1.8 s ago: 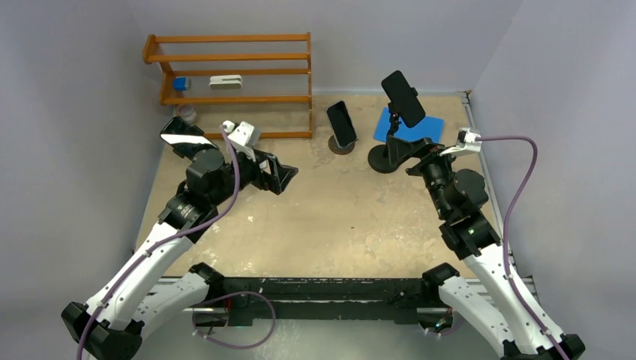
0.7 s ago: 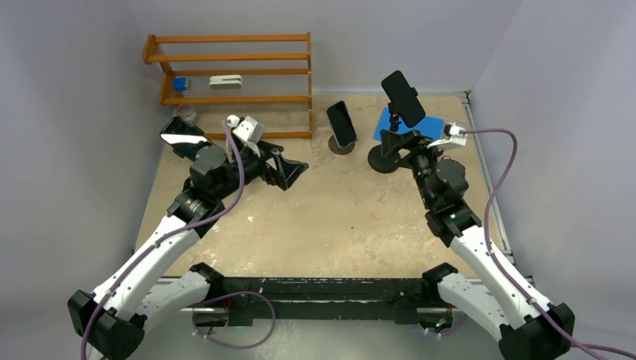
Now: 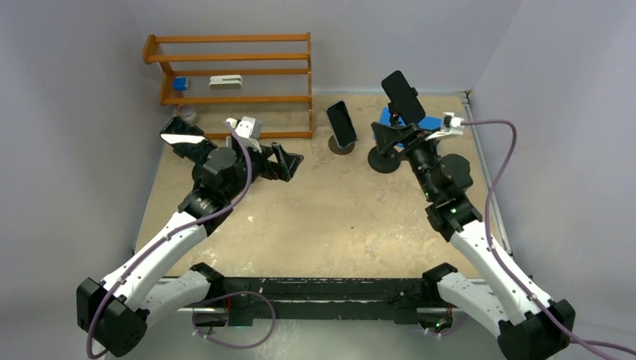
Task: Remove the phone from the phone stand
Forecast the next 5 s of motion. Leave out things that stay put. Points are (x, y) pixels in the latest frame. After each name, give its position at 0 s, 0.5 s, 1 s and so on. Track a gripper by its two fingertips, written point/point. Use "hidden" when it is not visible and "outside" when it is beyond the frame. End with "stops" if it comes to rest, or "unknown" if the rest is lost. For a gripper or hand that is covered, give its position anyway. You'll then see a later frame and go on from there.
black phone: hidden hidden hidden hidden (242, 149) (242, 149) (242, 149) (242, 149) (243, 149) (245, 151) (250, 161)
robot's left gripper: (276, 148)/(302, 156) (259, 164)/(288, 163) (246, 186)/(271, 178) (246, 184)/(262, 174) (240, 179)/(255, 169) (236, 169)/(248, 160) (239, 168)/(250, 161) (242, 165)/(250, 160) (244, 163)/(246, 161) stops
robot's right gripper: (374, 122)/(395, 125) (342, 146)/(361, 143) (342, 153)/(360, 149) (346, 154)/(365, 148) (348, 154)/(367, 148) (348, 155)/(367, 149) stops

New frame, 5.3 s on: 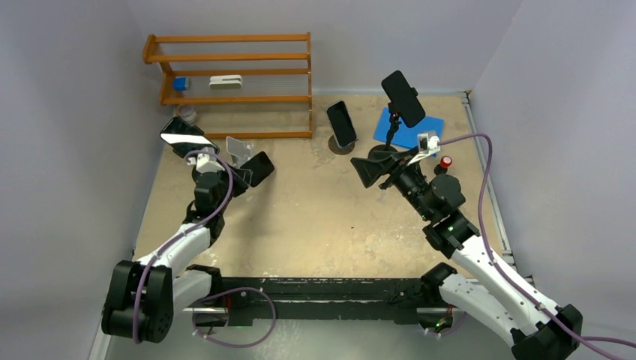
black phone: (253, 172) (268, 177) (280, 167) (283, 164) stops
robot's left gripper: (248, 172)/(250, 170) (257, 179)/(259, 177) (264, 171)/(265, 170) (264, 170)/(265, 169) (267, 171)/(267, 170) (266, 169)/(266, 169) stops
robot's right gripper: (353, 157)/(372, 151) (349, 161)/(366, 155) (340, 177)/(350, 171) (327, 182)/(327, 177) (314, 190)/(312, 184) (319, 184)/(315, 179) (306, 188)/(303, 184) (291, 175)/(289, 175) (288, 172)/(285, 173) (282, 165)/(279, 167) (280, 166)/(279, 167)

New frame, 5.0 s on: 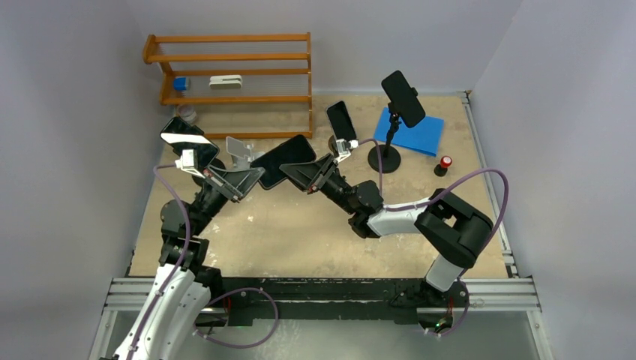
black phone: (283, 162) (283, 163) (293, 169) (312, 194) (301, 220) (281, 231) (273, 231) stops
robot's left gripper: (262, 168)/(263, 168) (262, 169)/(263, 168) (248, 164)/(254, 161) (233, 145)/(254, 145) (247, 138)/(273, 143) (241, 146)/(269, 154) stops
robot's right gripper: (280, 166)/(279, 167) (279, 167)/(279, 167) (288, 170)/(288, 170) (309, 197)/(310, 196) (303, 234)/(305, 233) (278, 235)/(279, 234) (271, 233)/(272, 233) (271, 236)/(272, 237) (270, 236)/(273, 237) (271, 236)/(278, 238) (270, 236)/(279, 237)

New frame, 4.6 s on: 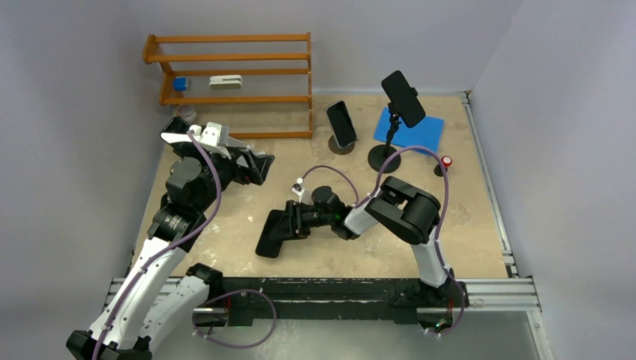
robot's left gripper: (246, 148)/(273, 156) (246, 148)/(273, 156) (247, 148)/(274, 156) (248, 149)/(275, 157) (249, 149)/(276, 157) (250, 150)/(277, 158) (251, 150)/(277, 158) (251, 150)/(277, 158) (248, 149)/(276, 157) (238, 152)/(266, 144) (248, 153)/(274, 143)
robot's right gripper: (270, 236)/(278, 238) (271, 234)/(280, 236) (276, 231)/(285, 233) (279, 231)/(288, 233) (278, 229)/(285, 231) (272, 234)/(280, 235) (272, 236)/(280, 238) (269, 234)/(278, 236) (283, 207)/(294, 205) (316, 186)/(333, 183) (320, 165)/(347, 165)

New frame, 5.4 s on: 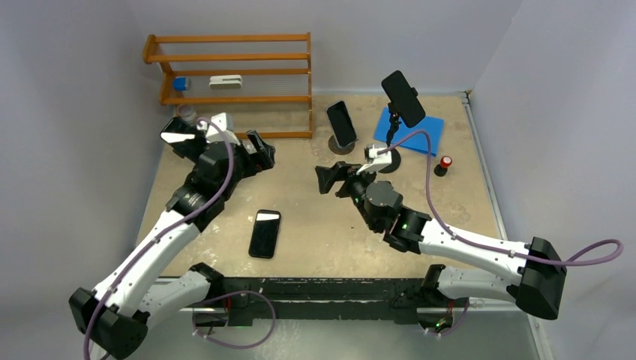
robot's left gripper: (244, 156)/(273, 148) (243, 159)/(273, 157) (206, 156)/(235, 143) (185, 167)/(212, 147) (171, 171)/(194, 146) (172, 164)/(193, 140) (176, 167)/(194, 145) (181, 165)/(195, 145) (181, 163)/(195, 144) (183, 158)/(197, 141) (182, 163)/(191, 148)
robot's right gripper: (317, 167)/(344, 164) (311, 177)/(336, 169) (307, 183)/(329, 172) (305, 190)/(325, 177) (307, 191)/(326, 177) (310, 189)/(328, 175) (310, 191)/(329, 177) (311, 192)/(329, 178) (308, 197)/(326, 182) (310, 201)/(325, 184) (310, 204)/(324, 187)

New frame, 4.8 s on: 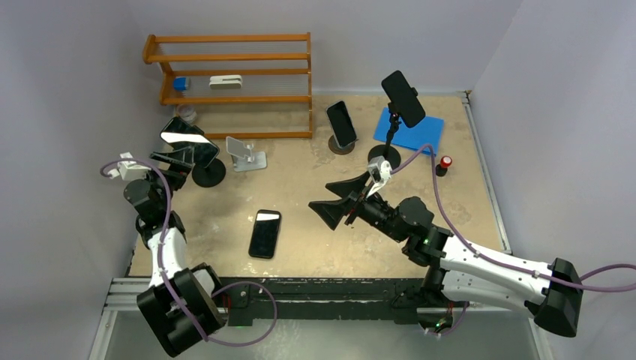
robot's left gripper: (181, 164)/(191, 147) (182, 157)/(191, 145) (181, 152)/(189, 144) (182, 149)/(189, 143) stops

